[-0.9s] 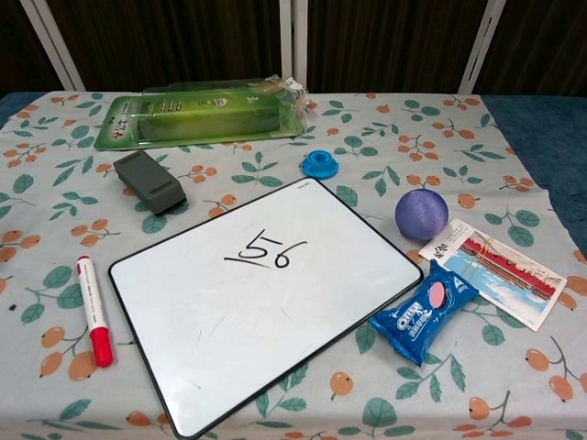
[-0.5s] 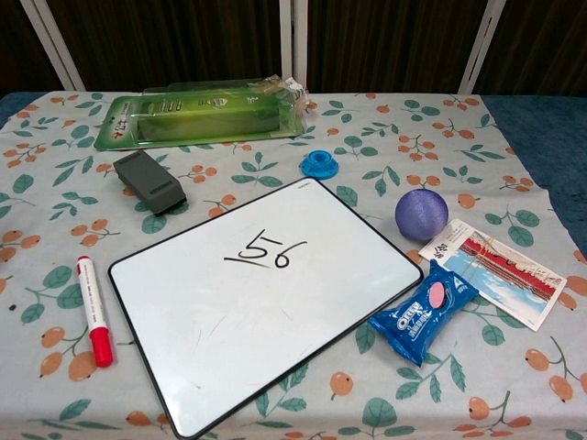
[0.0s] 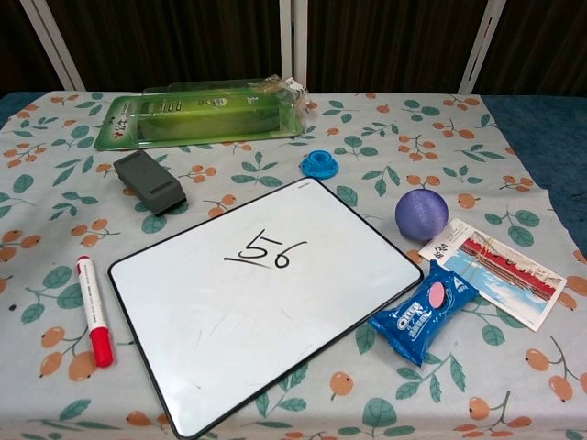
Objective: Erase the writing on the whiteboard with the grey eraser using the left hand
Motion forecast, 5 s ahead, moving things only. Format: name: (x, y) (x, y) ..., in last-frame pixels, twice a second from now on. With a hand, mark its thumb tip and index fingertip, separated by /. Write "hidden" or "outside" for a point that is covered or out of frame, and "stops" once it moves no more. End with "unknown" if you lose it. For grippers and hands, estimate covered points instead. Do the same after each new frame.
grey eraser: (150, 182) (150, 182) (150, 182) (150, 182) (149, 183) (147, 185) (150, 177) (169, 180) (210, 235) (233, 268) (242, 258)
left robot hand: outside (47, 175)/(119, 100) (107, 191)/(169, 141) (128, 199)/(180, 165) (127, 200)/(171, 174) (130, 199)/(166, 177) (138, 189)/(167, 167) (155, 192)/(185, 164) (192, 249)/(230, 220) (216, 283)/(258, 256) (228, 273)/(262, 247)

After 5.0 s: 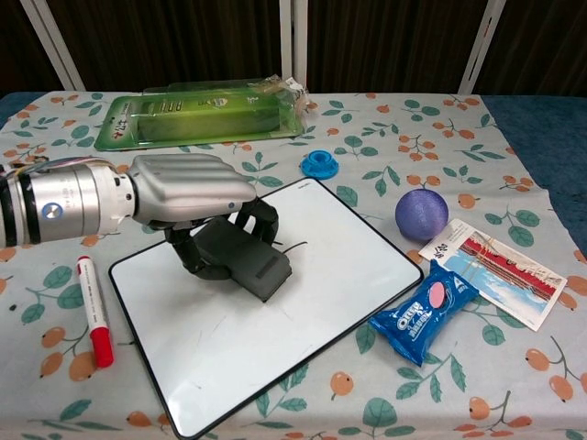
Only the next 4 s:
grey eraser: (242, 258) (258, 239) (271, 217) (278, 209) (296, 228) (281, 243) (237, 260) (152, 181) (101, 179)
left robot hand: (228, 273)/(262, 247) (249, 254)/(278, 226) (263, 231)/(291, 204) (272, 223)/(295, 194) (288, 244)/(314, 215) (273, 260)/(301, 230) (226, 278)/(262, 248) (147, 197)/(170, 167) (97, 194)/(116, 164)

